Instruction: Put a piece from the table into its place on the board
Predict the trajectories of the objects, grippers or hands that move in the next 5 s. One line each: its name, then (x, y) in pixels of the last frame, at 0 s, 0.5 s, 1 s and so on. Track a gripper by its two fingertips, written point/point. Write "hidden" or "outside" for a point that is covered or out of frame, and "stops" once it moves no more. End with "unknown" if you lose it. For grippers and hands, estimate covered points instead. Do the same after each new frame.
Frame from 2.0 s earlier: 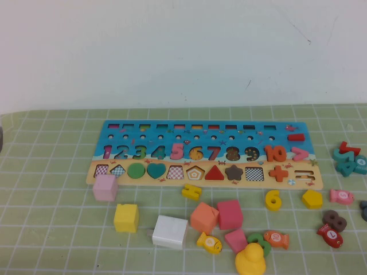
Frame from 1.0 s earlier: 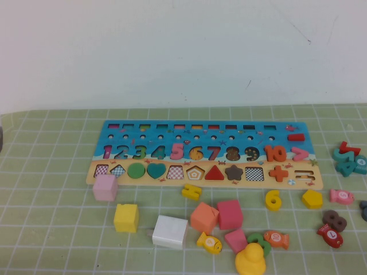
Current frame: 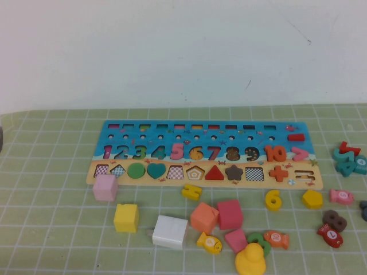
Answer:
yellow number 6 piece: (274, 200) (274, 200) (274, 200) (274, 200) (274, 200) (274, 200) (274, 200) (274, 200) (274, 201) (273, 196) (228, 148)
robot's right gripper: outside outside outside (304, 192)/(305, 191) (264, 202)/(284, 196) (266, 200)/(286, 194) (261, 199)/(281, 194) (261, 197)/(281, 192) (263, 202)/(282, 198) (264, 198)/(279, 195) (219, 151)/(233, 147)

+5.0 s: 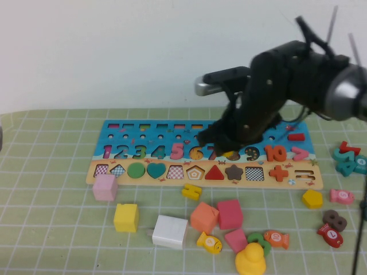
yellow number 6 piece: (228, 148) (205, 151) (197, 151) stops
robot's right gripper: (219, 151)/(233, 147) (193, 150)/(206, 146) (189, 152)/(201, 149) (186, 155)/(205, 150) (197, 91)/(200, 90) outside outside (278, 9)/(278, 9) outside outside outside

